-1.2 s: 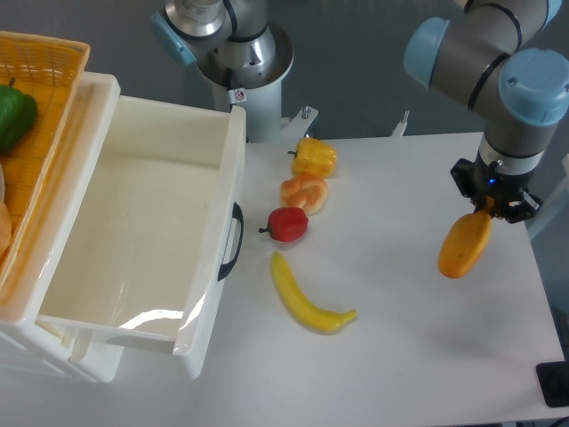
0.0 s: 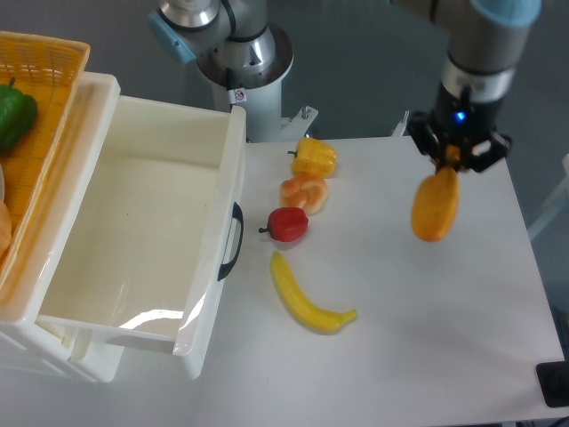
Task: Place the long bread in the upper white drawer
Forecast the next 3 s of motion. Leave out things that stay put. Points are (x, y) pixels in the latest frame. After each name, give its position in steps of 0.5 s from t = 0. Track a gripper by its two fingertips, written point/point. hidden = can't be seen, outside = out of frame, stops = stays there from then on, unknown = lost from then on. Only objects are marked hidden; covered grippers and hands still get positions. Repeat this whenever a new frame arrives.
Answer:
long orange bread: (437, 200) (339, 179) (252, 195) (206, 222) (192, 252) (188, 259) (188, 259)
black two-finger gripper: (442, 166)/(461, 170) (338, 145)/(359, 148) (249, 163)/(271, 165) (188, 176)/(221, 184) (148, 182)/(202, 199) (175, 180)/(238, 198) (252, 177)/(318, 193)

